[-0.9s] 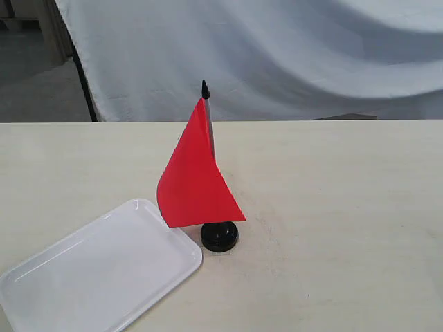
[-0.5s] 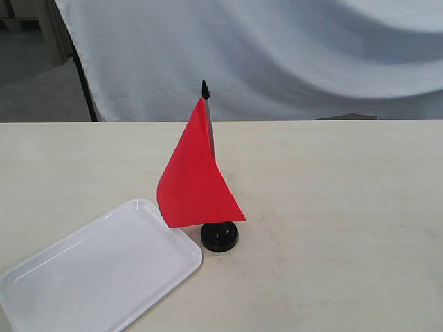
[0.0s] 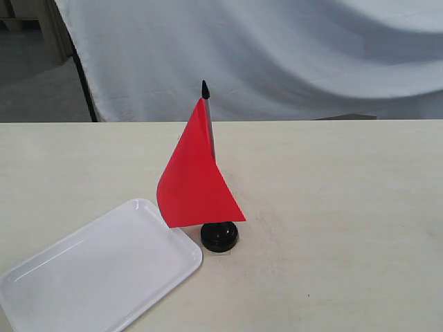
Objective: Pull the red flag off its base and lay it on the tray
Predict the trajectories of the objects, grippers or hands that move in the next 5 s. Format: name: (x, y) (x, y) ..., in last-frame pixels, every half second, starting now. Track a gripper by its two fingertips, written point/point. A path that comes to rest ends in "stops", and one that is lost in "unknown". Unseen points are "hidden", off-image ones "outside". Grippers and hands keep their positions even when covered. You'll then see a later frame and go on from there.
red flag: (197, 176) (197, 176) (197, 176) (197, 176) (197, 176) (196, 175) (195, 174) (194, 174) (190, 130) (93, 248) (99, 266)
robot's right gripper: outside outside (436, 111)/(436, 111) (278, 176)/(278, 176) (255, 202)/(285, 169) (219, 225)/(250, 178) (191, 215)/(227, 171) (197, 204)/(216, 185) (198, 165)/(200, 164) (163, 212)/(163, 209) (146, 230)/(145, 227)

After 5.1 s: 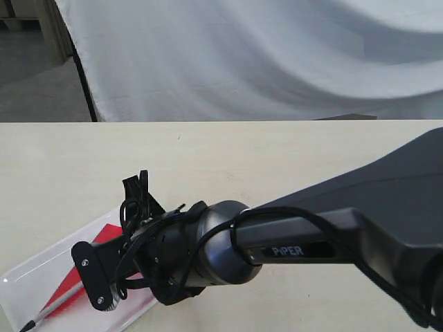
red flag: (100, 270) (115, 261) stops
robot's right gripper: (147, 235)/(142, 223) (159, 257)/(147, 211) (189, 175)/(189, 175) (404, 197)/(404, 197) outside outside outside outside outside stops

